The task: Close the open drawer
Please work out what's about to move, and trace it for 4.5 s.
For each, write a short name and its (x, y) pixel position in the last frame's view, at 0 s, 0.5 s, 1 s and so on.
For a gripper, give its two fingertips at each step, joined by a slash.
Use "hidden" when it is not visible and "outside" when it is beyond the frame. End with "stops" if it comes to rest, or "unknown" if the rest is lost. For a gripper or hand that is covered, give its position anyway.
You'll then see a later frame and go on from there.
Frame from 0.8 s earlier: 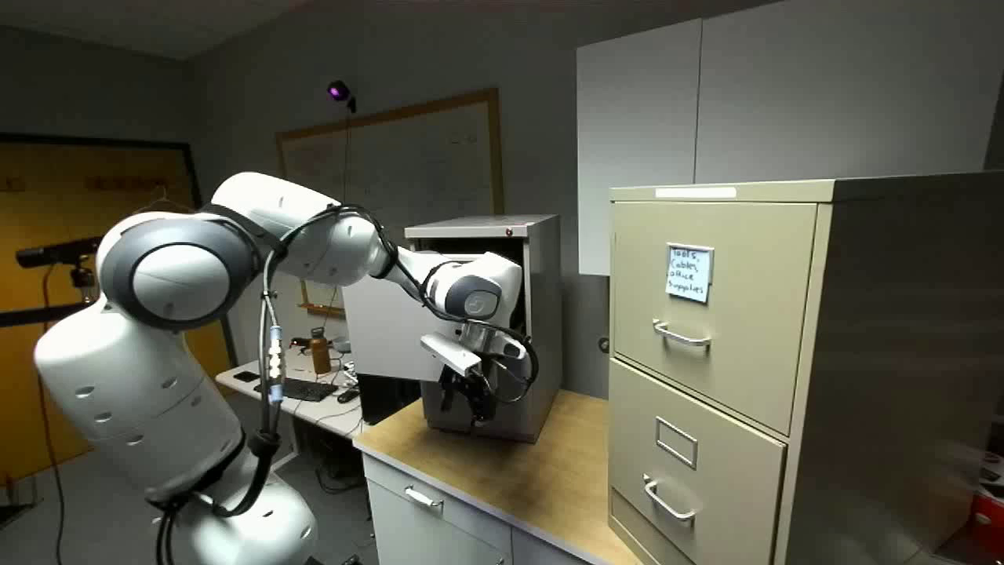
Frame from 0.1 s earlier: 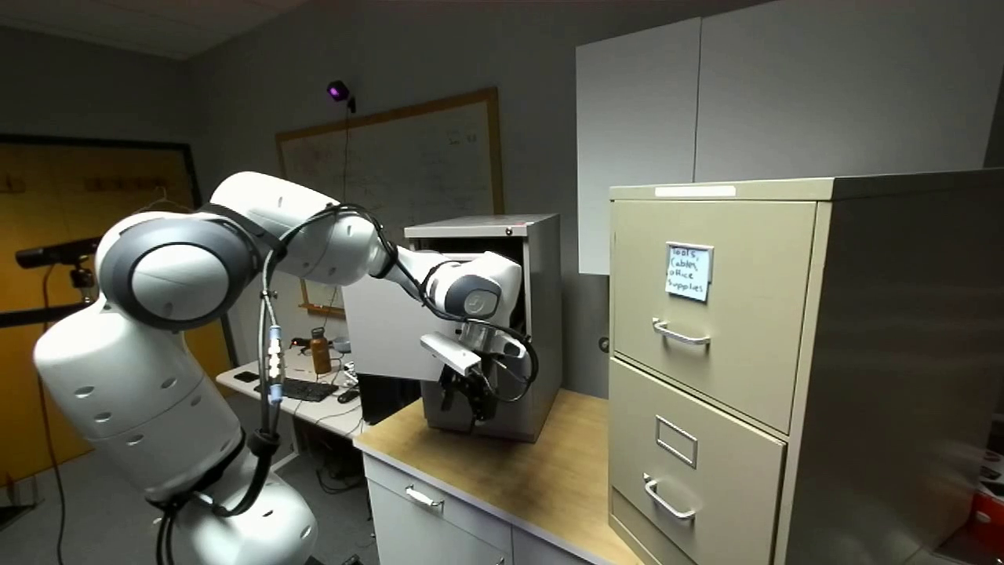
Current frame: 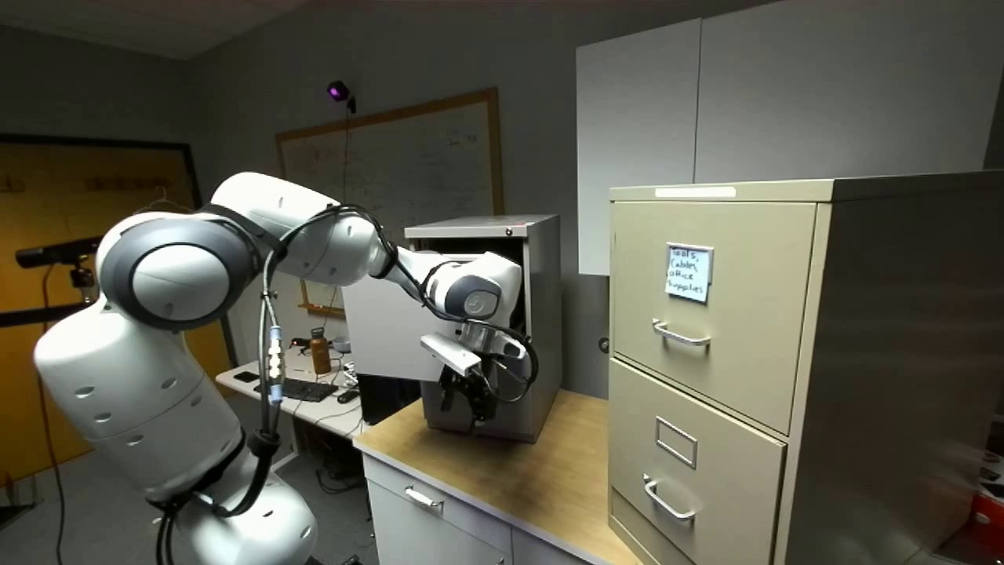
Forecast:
gray file cabinet drawer: (424, 317) (424, 317) (424, 317) (424, 317) (424, 317) (424, 317) (425, 316) (433, 311) (447, 301) (458, 294)
gripper: (472, 435)/(446, 413) (472, 435)/(446, 413) (472, 435)/(446, 413) (475, 433)/(449, 411) (481, 409)/(456, 390) (475, 366)/(465, 361) (473, 327)/(472, 327) (465, 308)/(465, 308) (466, 295)/(466, 295) (476, 286)/(475, 286)

